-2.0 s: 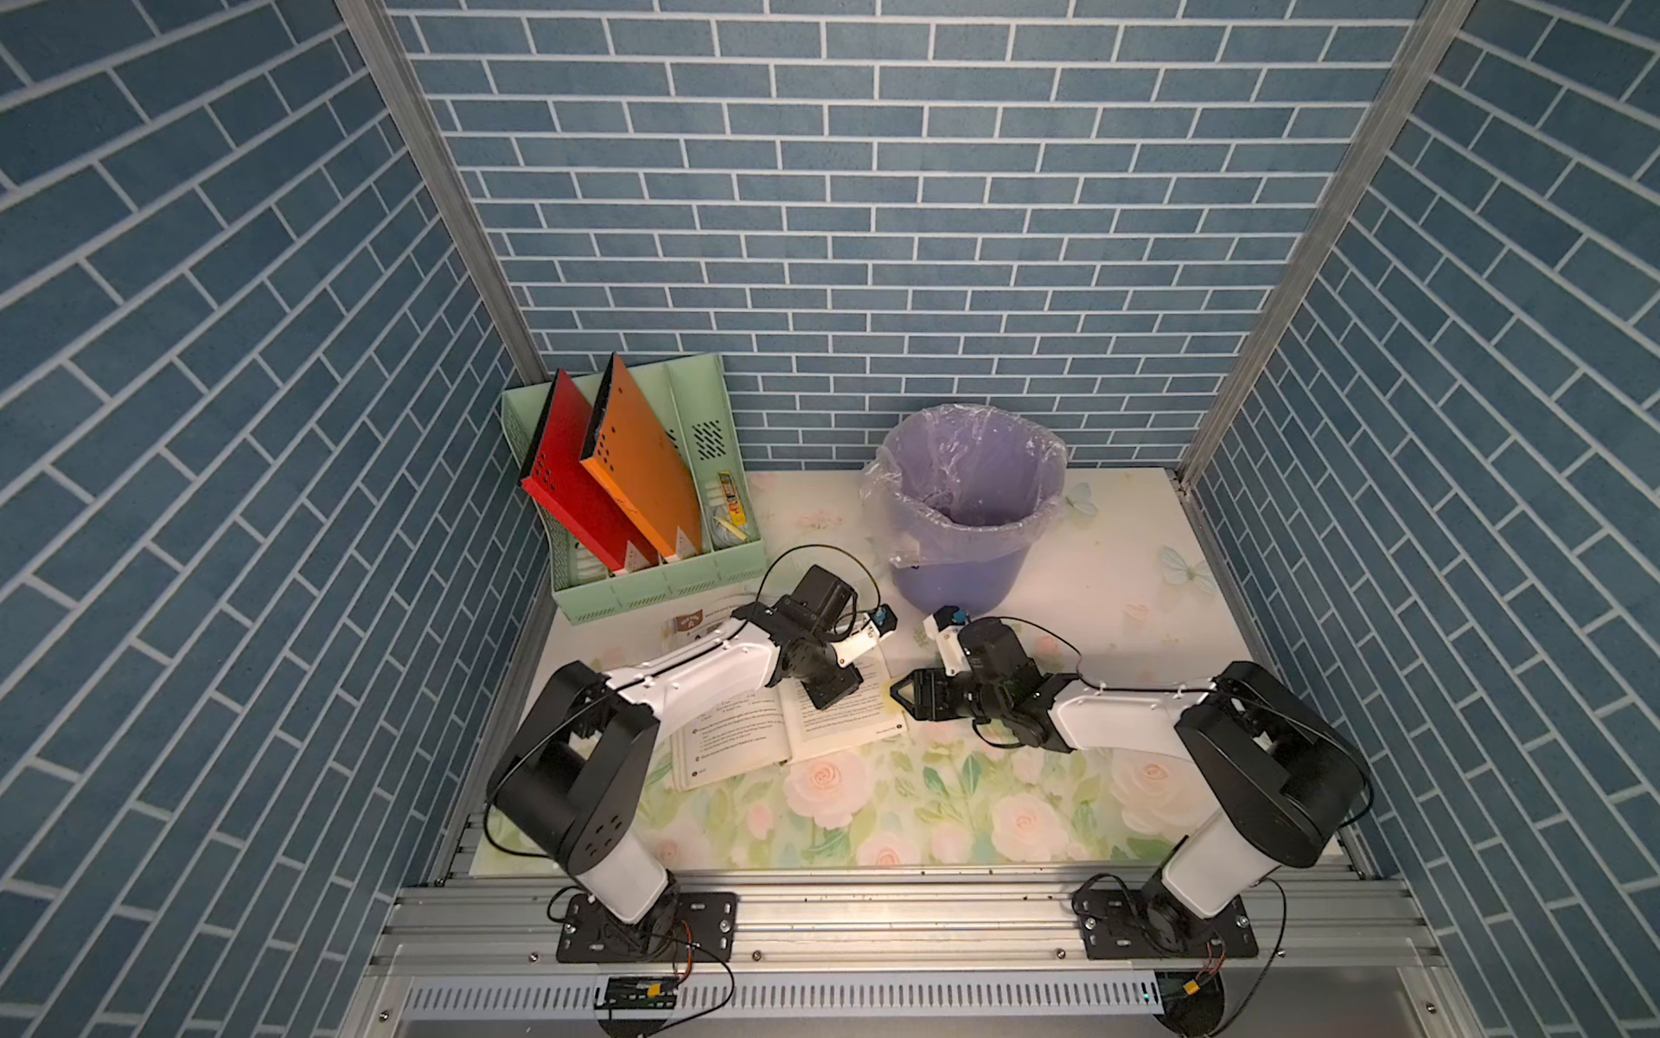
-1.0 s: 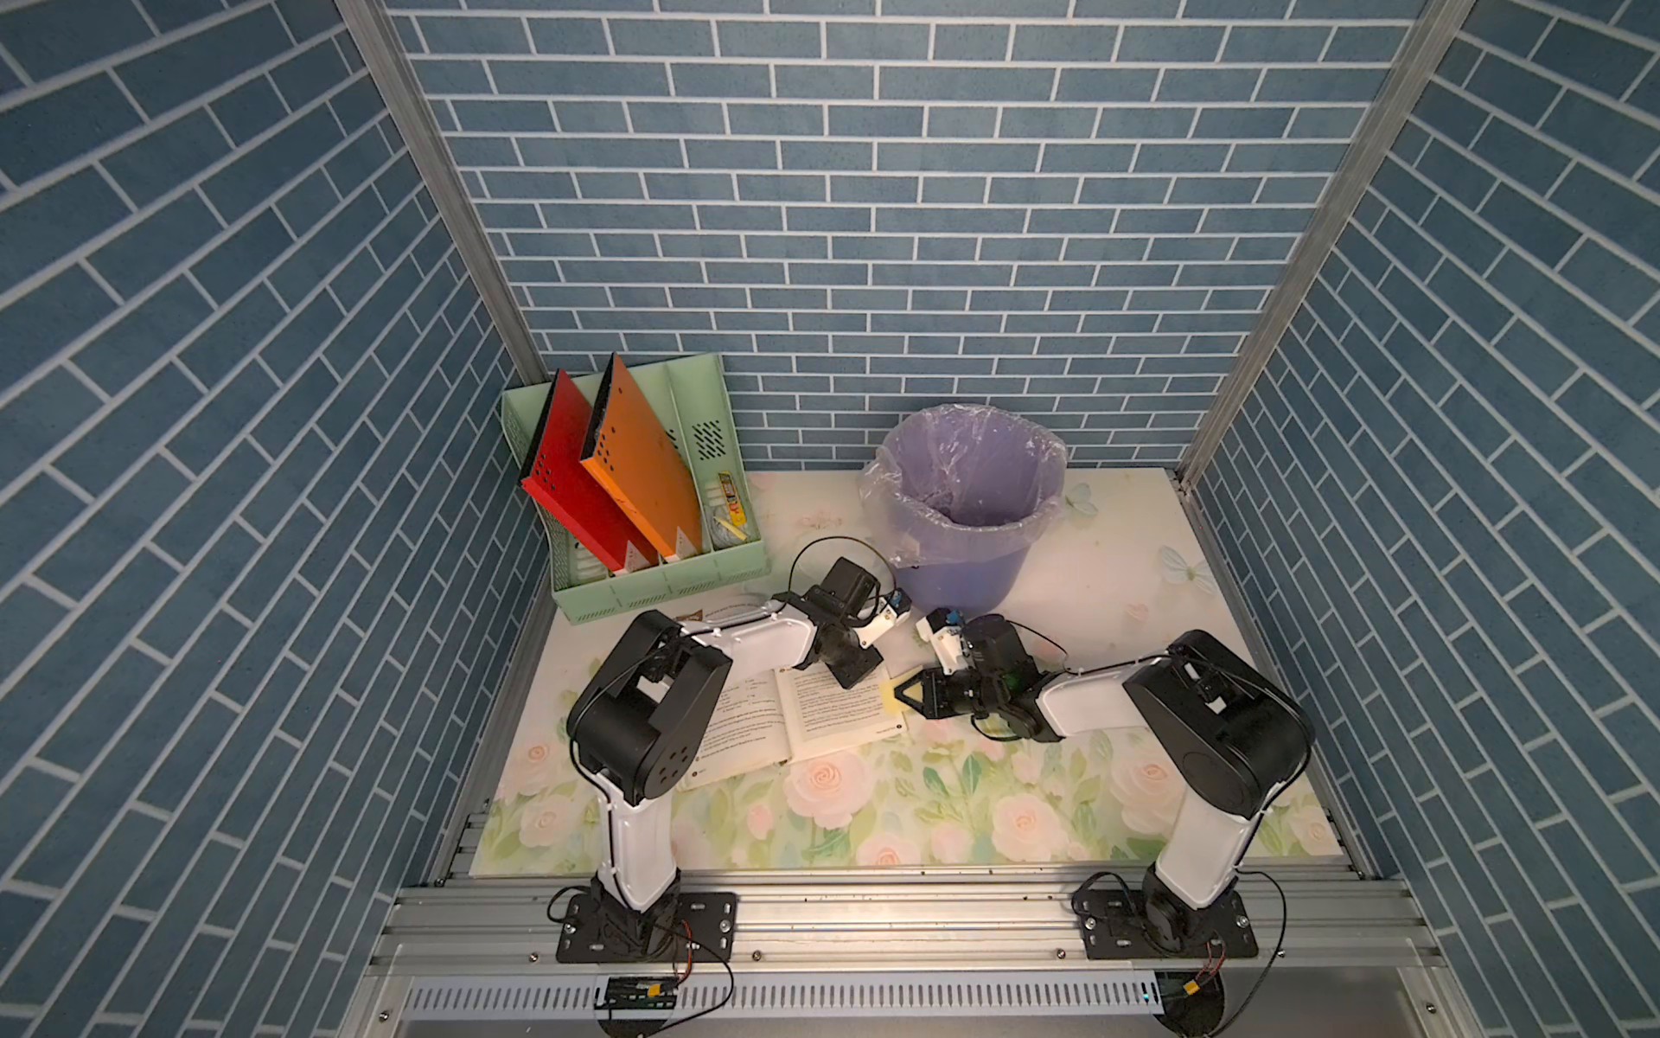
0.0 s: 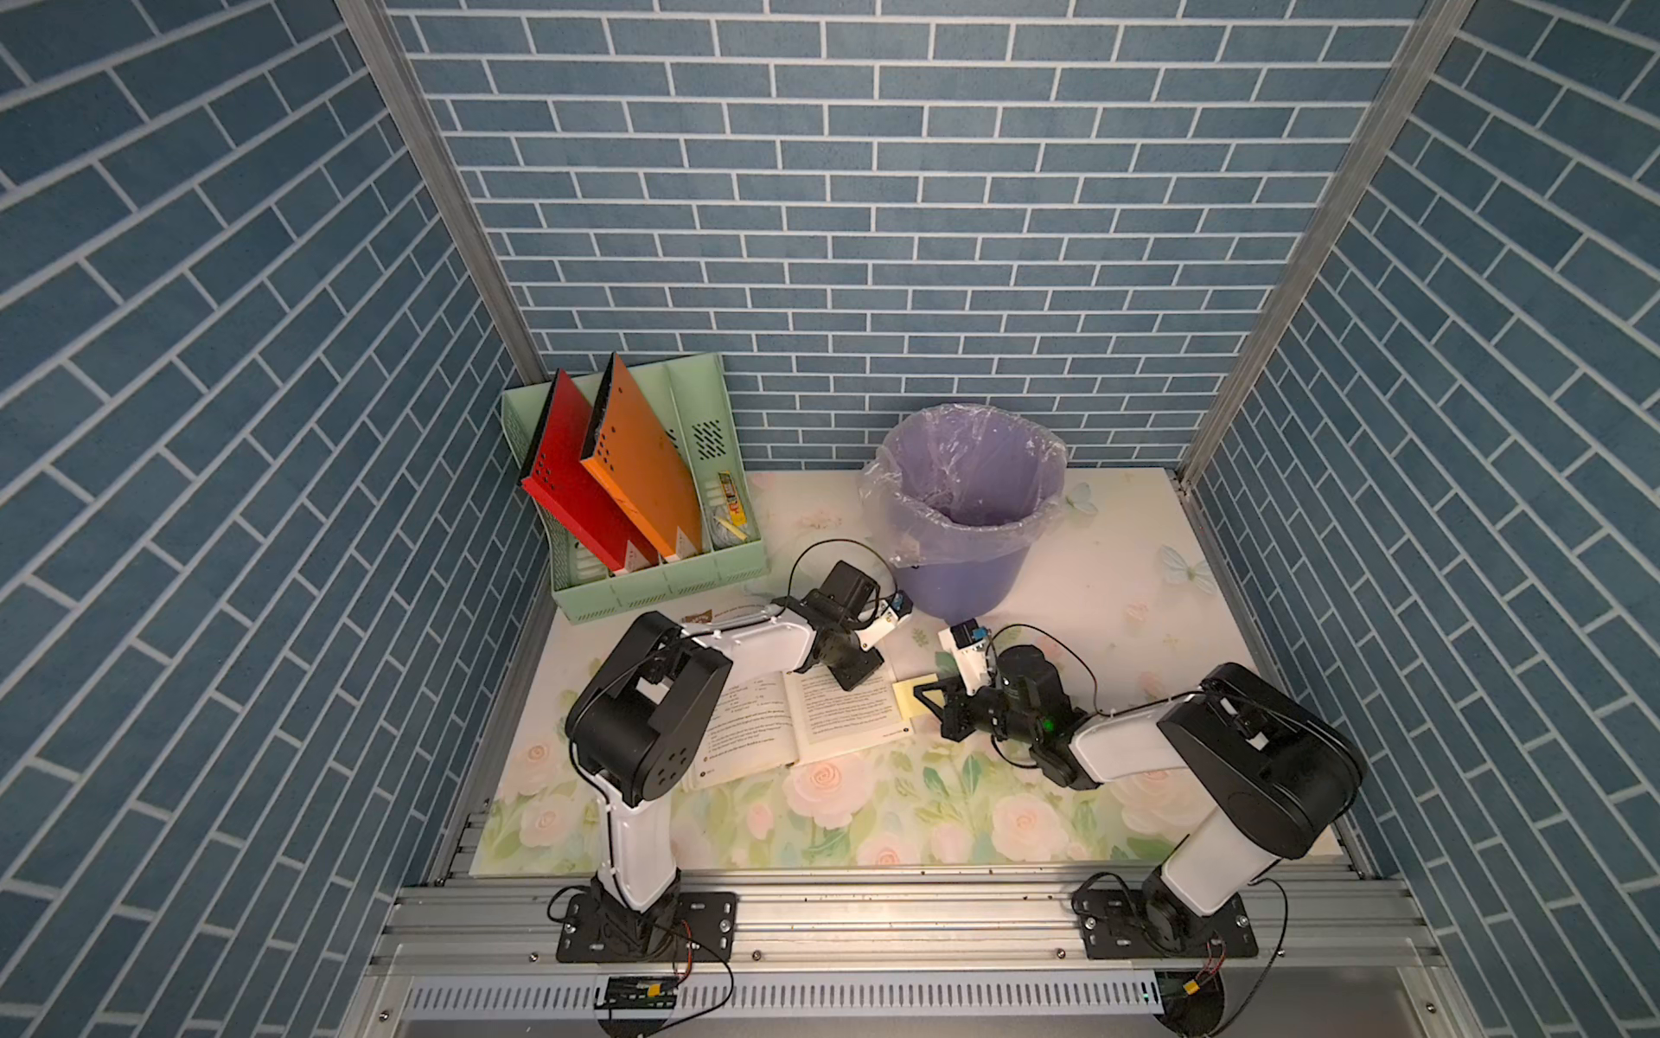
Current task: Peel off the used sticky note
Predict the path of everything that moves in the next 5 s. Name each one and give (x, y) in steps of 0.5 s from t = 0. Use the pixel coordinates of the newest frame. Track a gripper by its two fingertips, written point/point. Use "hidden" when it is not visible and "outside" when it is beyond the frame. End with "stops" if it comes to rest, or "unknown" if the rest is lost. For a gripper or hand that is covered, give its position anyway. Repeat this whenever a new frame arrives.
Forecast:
yellow sticky note: (916, 695) (921, 680) (965, 496) hidden hidden hidden hidden hidden hidden hidden hidden
yellow-covered textbook: (786, 688) (786, 688) (786, 688) (786, 688) (786, 688) (786, 688) (786, 688) (786, 686) (778, 680) (792, 660) (808, 653)
robot's left gripper: (857, 649)/(871, 669) (852, 650)/(868, 671) (815, 623)/(835, 643) (784, 636)/(805, 655) (766, 639)/(786, 658) (753, 651)/(774, 671) (722, 687)/(742, 706) (702, 700)/(721, 719) (696, 698)/(714, 716) (702, 693)/(720, 711) (678, 631)/(701, 644)
robot's right gripper: (914, 692)/(915, 692) (917, 676)/(918, 675) (962, 488)/(963, 488) (966, 454)/(967, 454) (947, 439)/(1017, 418) (913, 539)/(979, 515) (878, 686)/(932, 680) (864, 681)/(907, 688) (837, 671)/(863, 682) (834, 670)/(836, 671) (851, 634)/(855, 633)

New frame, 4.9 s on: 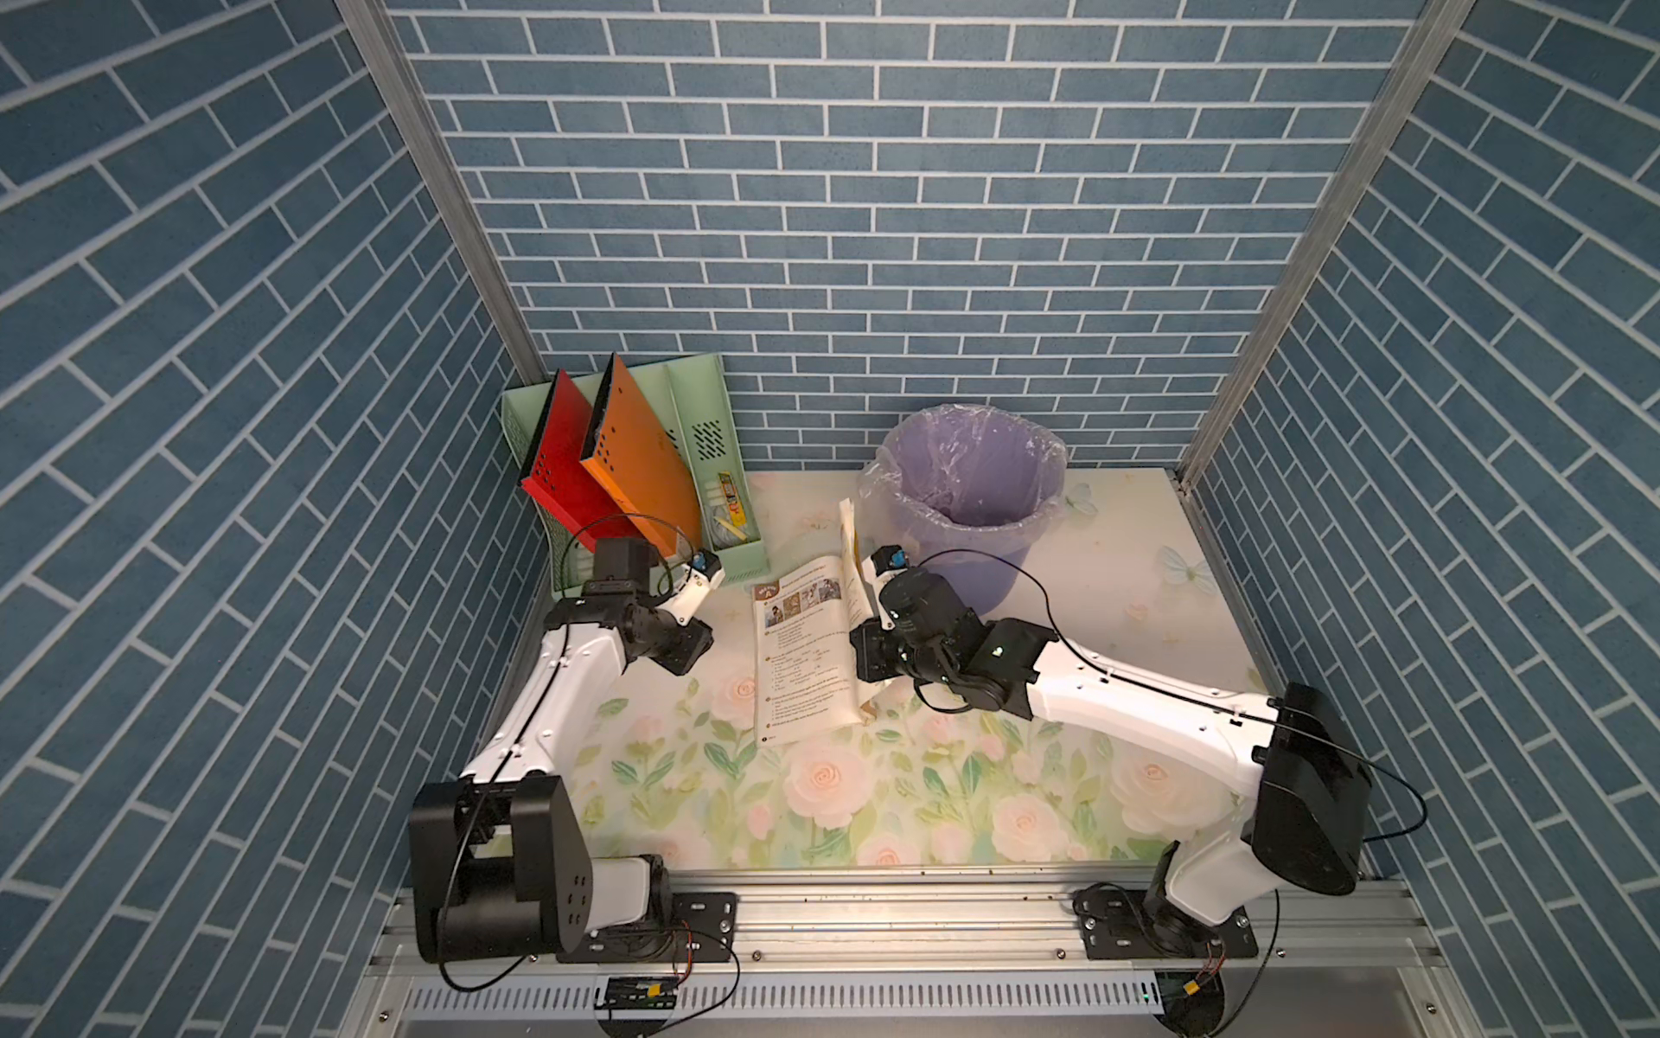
yellow-covered textbook: (814, 638) (788, 695) (806, 700) (810, 702) (812, 701) (809, 697) (814, 662) (823, 640) (833, 663) (840, 684) (838, 695)
robot's left gripper: (688, 630)/(710, 644) (657, 642)/(681, 655) (656, 644)/(680, 657) (726, 691)/(744, 708) (730, 696)/(748, 713) (730, 688)/(748, 705) (729, 684)/(747, 701) (672, 611)/(701, 627) (651, 628)/(681, 642) (649, 628)/(682, 643) (646, 616)/(692, 633)
robot's right gripper: (850, 638)/(853, 637) (800, 712)/(806, 707) (769, 730)/(809, 701) (879, 698)/(915, 693) (860, 692)/(892, 692) (830, 700)/(845, 706) (827, 696)/(830, 697) (853, 633)/(858, 631) (851, 696)/(855, 692) (797, 742)/(843, 698) (858, 631)/(923, 607)

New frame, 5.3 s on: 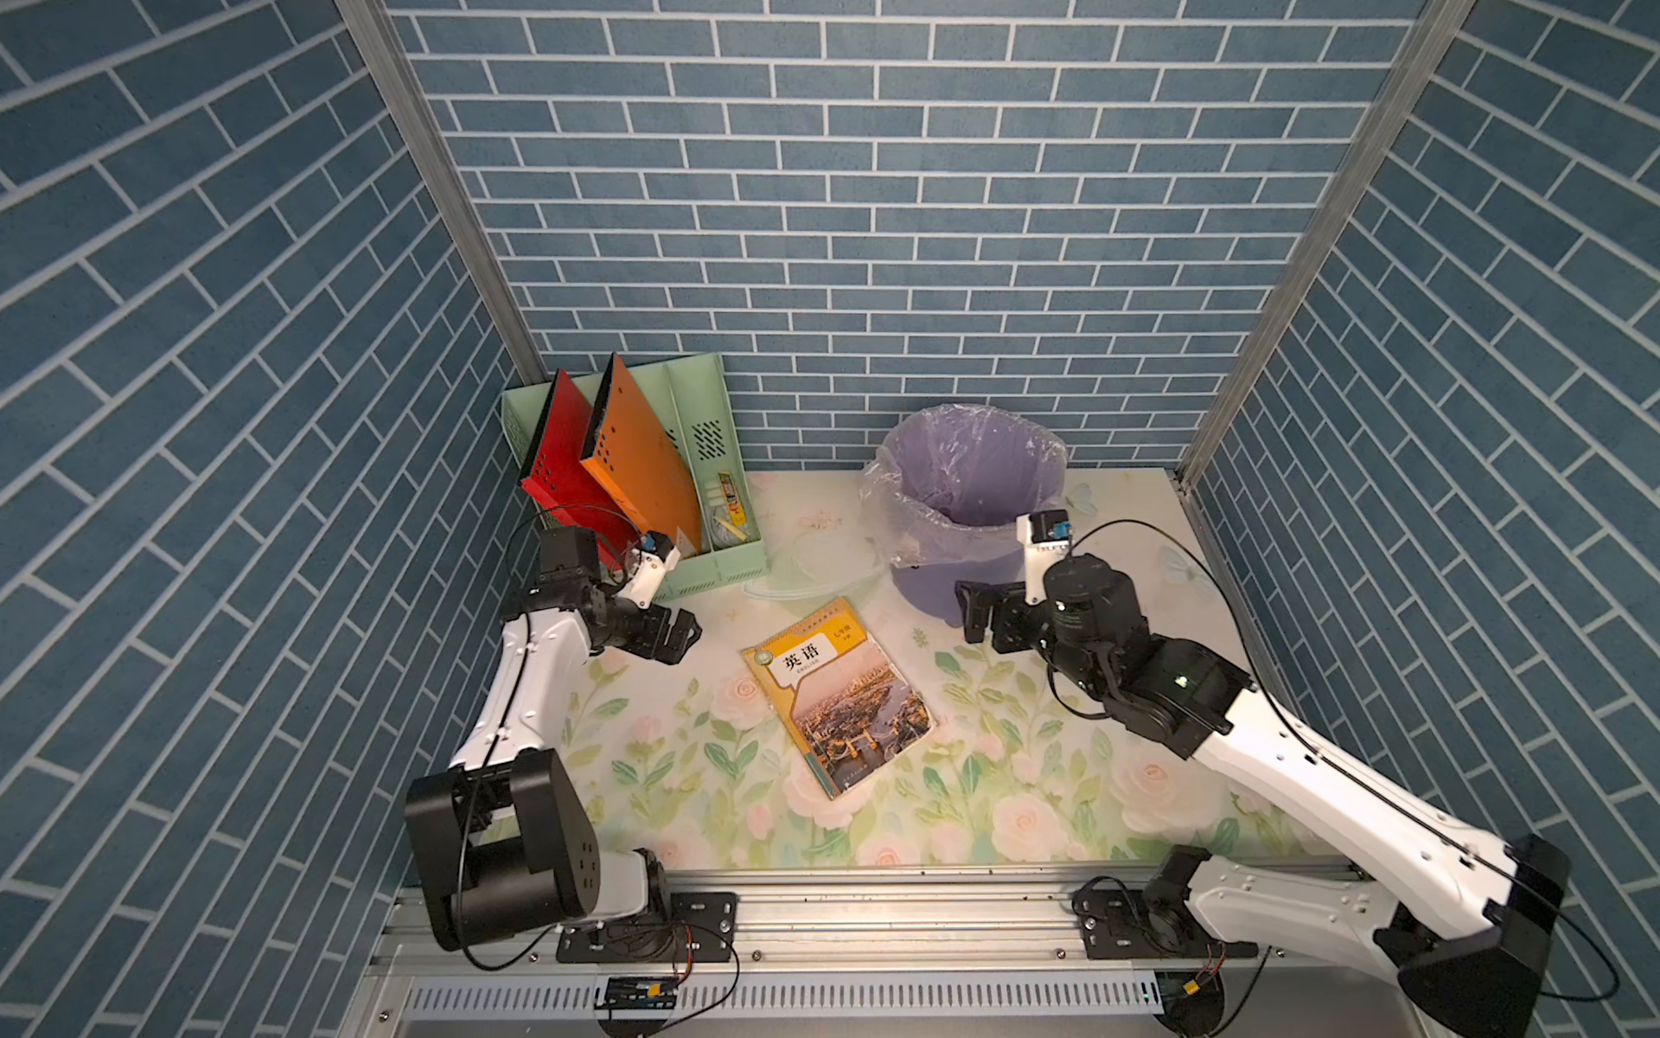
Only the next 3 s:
robot's left gripper: (643, 614)/(698, 633) (639, 637)/(696, 641) (627, 624)/(686, 620) (635, 631)/(697, 629) (642, 596)/(706, 593) stops
robot's right gripper: (959, 585)/(1028, 577) (1138, 598)/(1212, 631) (1150, 612)/(1219, 641) (1124, 627)/(1194, 646) (1105, 608)/(1175, 614) stops

